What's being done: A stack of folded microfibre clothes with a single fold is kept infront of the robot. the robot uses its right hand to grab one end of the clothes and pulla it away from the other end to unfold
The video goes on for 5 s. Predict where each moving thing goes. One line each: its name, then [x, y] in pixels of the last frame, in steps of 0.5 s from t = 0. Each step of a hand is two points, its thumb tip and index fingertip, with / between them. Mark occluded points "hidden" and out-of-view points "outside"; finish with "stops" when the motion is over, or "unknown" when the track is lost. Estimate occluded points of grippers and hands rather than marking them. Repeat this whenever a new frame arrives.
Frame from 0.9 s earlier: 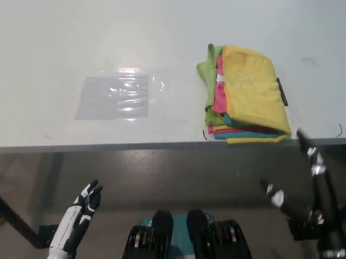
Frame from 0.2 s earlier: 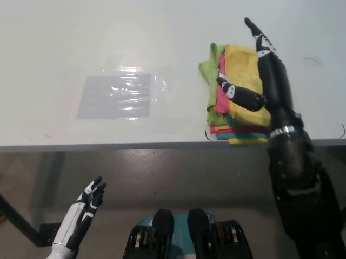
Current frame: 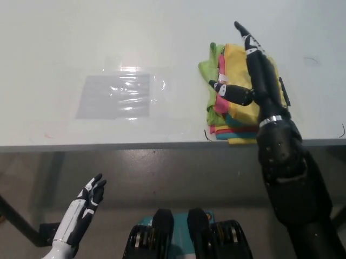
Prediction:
stack of multicoloured microfibre cloths: [245, 94] [248, 94] [249, 96] [246, 104] [251, 104] [273, 106] stops
left robot hand: [103, 187]/[101, 174] [106, 191]/[102, 174] [107, 190]/[102, 173] [111, 190]/[102, 171] [109, 195]/[100, 175] [108, 208]/[98, 189] [106, 220]/[96, 199] [107, 223]/[96, 202] [107, 224]/[97, 205] [104, 223]/[98, 206] [105, 220]/[100, 203]
right robot hand: [210, 82]/[236, 23] [208, 119]/[228, 71] [222, 101]/[229, 78] [225, 95]/[231, 83] [260, 83]/[266, 78] [325, 85]/[337, 87] [334, 92]/[345, 93] outside outside [229, 223]/[266, 163] [244, 231]/[275, 183]

